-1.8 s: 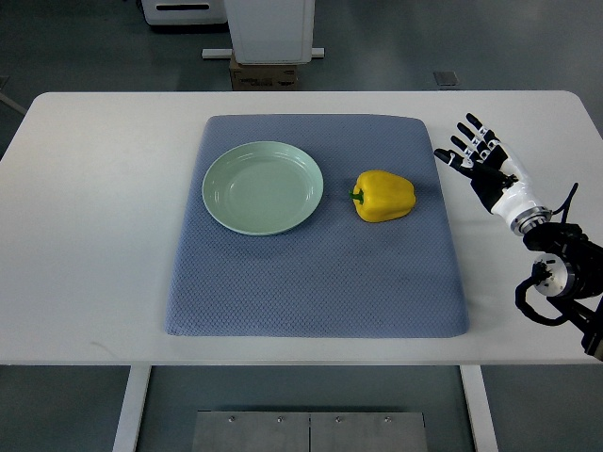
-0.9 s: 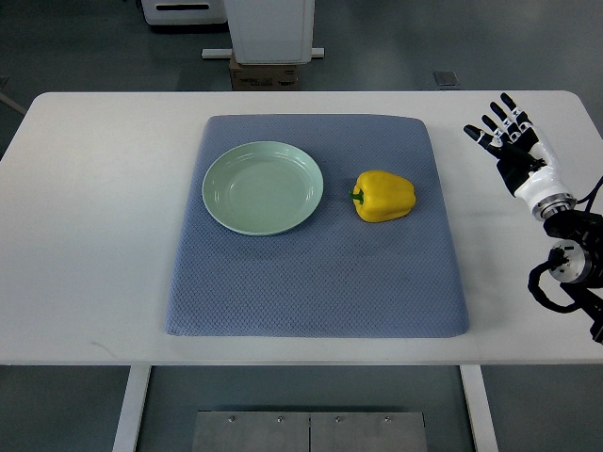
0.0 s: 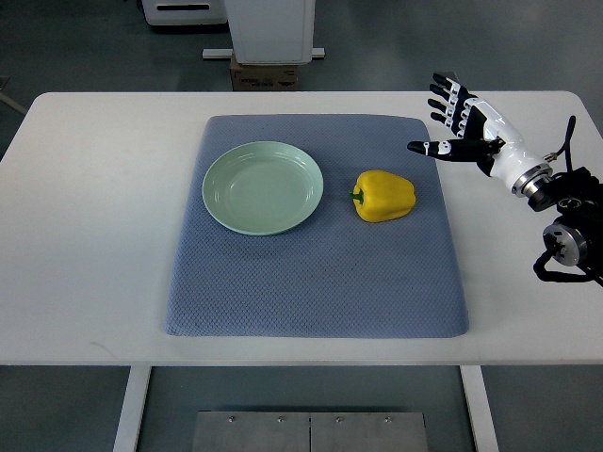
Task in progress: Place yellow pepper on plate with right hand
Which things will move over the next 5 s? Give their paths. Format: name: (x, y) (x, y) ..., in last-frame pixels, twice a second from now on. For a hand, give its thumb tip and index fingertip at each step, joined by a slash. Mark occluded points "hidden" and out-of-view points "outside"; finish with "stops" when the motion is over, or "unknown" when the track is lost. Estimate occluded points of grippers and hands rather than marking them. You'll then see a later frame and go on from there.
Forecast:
yellow bell pepper: (383, 196) (383, 196) (383, 196) (383, 196) (383, 196) (383, 196) (381, 192) (385, 174) (373, 111) (316, 94) (294, 111)
right five-fingered robot hand: (408, 146)/(434, 75) (403, 185)/(401, 106) (385, 213)/(368, 134) (377, 221)/(362, 151) (378, 221)/(363, 157) (378, 220)/(362, 169) (374, 216)/(364, 166) (375, 198)/(372, 147) (363, 137)/(366, 79) (307, 122)/(308, 59) (285, 137)/(281, 77)

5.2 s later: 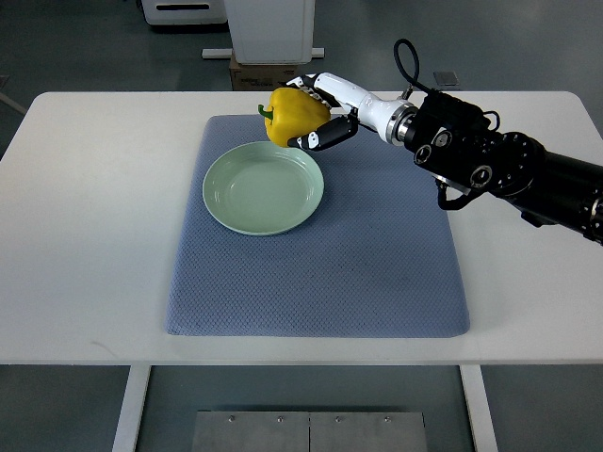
yellow bell pepper: (297, 117) (294, 140) (279, 161) (268, 171) (266, 179) (270, 177) (267, 192) (266, 202) stops
right five-fingered robot hand: (288, 142)/(283, 84) (286, 164)/(281, 111) (272, 186)/(267, 132) (261, 196)/(257, 141) (259, 203)/(255, 150) (263, 199)/(260, 146) (262, 194)/(255, 122) (258, 152)/(261, 75) (256, 65)/(288, 4) (401, 68)/(432, 58) (445, 93)/(465, 92)

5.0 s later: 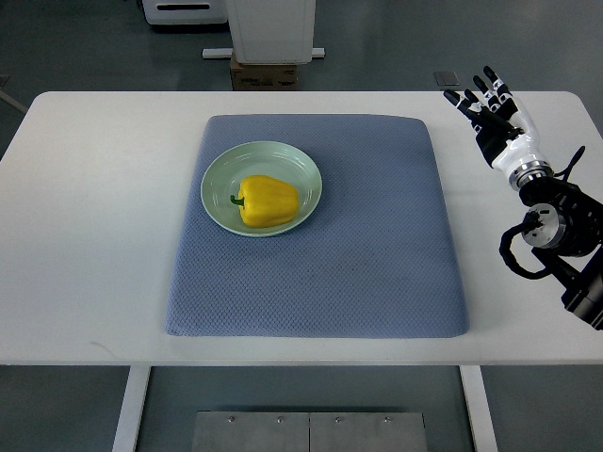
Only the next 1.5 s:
right five-fingered robot hand: (445, 93)/(465, 91) (442, 100)/(465, 96) (439, 108)/(464, 101) (437, 112)/(464, 105)

